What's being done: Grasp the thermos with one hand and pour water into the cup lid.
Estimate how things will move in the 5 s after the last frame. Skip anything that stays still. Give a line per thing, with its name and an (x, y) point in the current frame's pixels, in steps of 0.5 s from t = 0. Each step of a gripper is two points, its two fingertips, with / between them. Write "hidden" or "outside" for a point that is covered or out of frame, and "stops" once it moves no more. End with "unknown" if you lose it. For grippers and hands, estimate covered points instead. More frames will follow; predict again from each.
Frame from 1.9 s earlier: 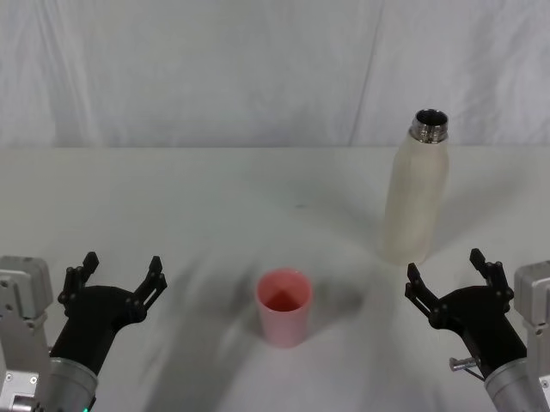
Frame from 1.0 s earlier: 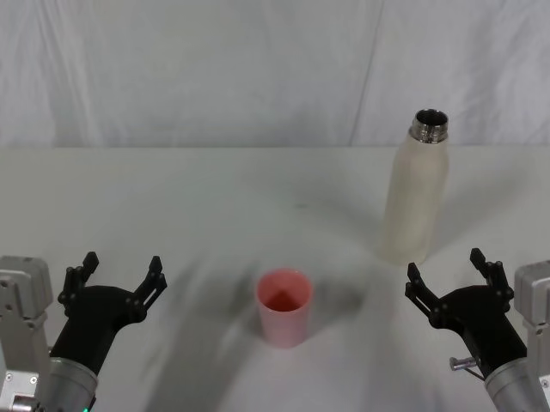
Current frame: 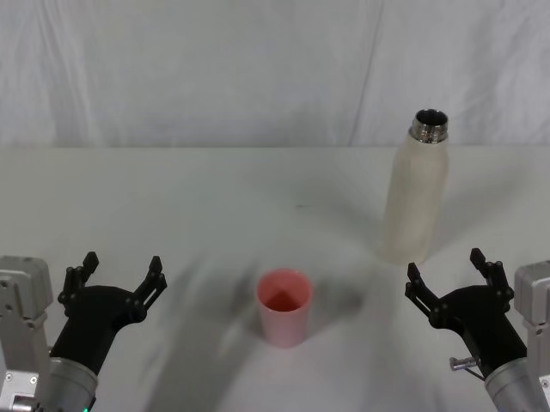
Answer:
robot's right gripper: (412, 262)/(471, 250) (412, 262)/(471, 250) (412, 262)/(471, 250) (412, 262)/(471, 250) (412, 262)/(471, 250) (411, 258)/(470, 246) (412, 244)/(467, 231) (408, 224)/(460, 210) (398, 219)/(448, 207) (393, 216)/(442, 206) (391, 214)/(438, 205)

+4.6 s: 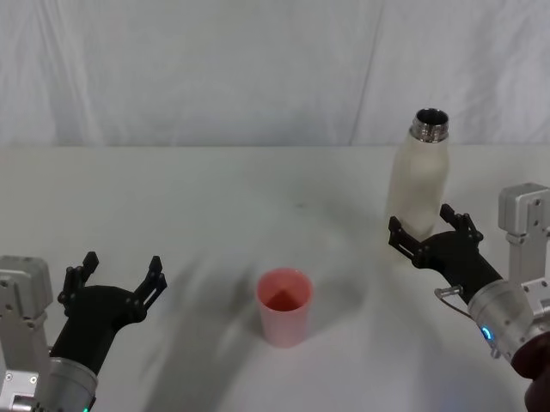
cream thermos bottle: (416, 190) (415, 190) (415, 190) (414, 190) (415, 191) (415, 191) (415, 188) (418, 176) (423, 161) (422, 161) (417, 182)
robot's right gripper: (392, 216)/(440, 206) (390, 213)/(438, 205) (385, 209)/(432, 200) (380, 201)/(426, 193) (381, 202)/(425, 193) (381, 202)/(425, 193) (381, 202)/(425, 193) (385, 183)/(430, 171) (393, 174)/(440, 151) (392, 187)/(439, 155) (389, 211)/(436, 175)

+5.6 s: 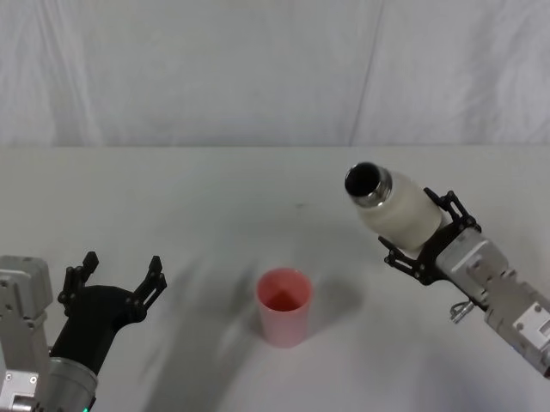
cream thermos bottle: (399, 209) (383, 230) (373, 234) (375, 225) (370, 219) (364, 220) (362, 223) stops
robot's right gripper: (381, 233)/(423, 191) (377, 247)/(412, 202) (371, 247)/(399, 200) (371, 235)/(395, 189) (365, 226)/(386, 179) (360, 230)/(379, 184) (358, 233)/(375, 187) (359, 239)/(373, 194) (360, 236)/(373, 191) (360, 231)/(373, 187) (359, 230)/(371, 186)

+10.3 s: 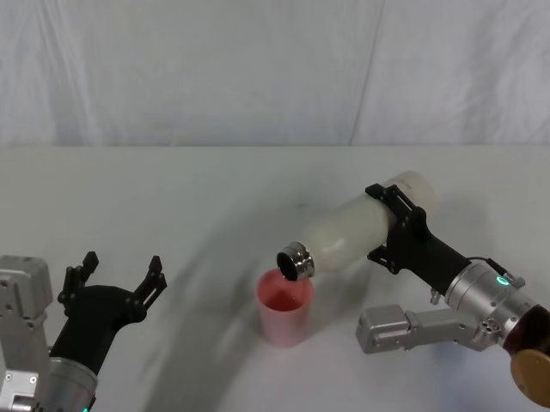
cream thermos bottle: (357, 225) (358, 227) (358, 227) (358, 227) (358, 227) (356, 223) (356, 211) (373, 194) (416, 173) (441, 165) (440, 178)
robot's right gripper: (356, 232)/(367, 188) (356, 233)/(368, 189) (356, 233)/(368, 189) (356, 234)/(367, 190) (356, 233)/(367, 189) (355, 232)/(366, 187) (351, 225)/(368, 178) (359, 199)/(397, 153) (395, 175)/(446, 145) (414, 182)/(464, 163) (414, 197)/(461, 184)

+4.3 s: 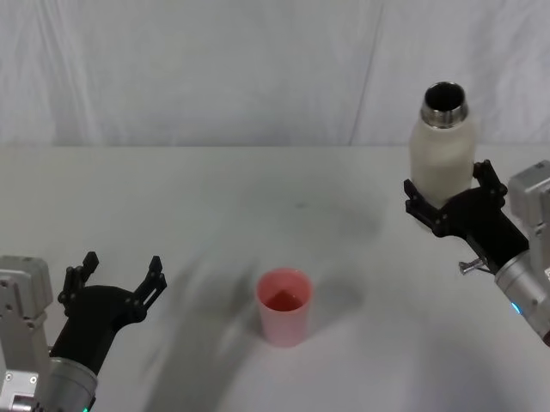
cream thermos bottle: (442, 160) (440, 173) (439, 185) (424, 180) (416, 183) (414, 186) stops
robot's right gripper: (408, 178)/(459, 155) (416, 192)/(464, 177) (404, 199)/(449, 185) (390, 191)/(434, 179) (383, 195)/(427, 183) (379, 198)/(422, 187) stops

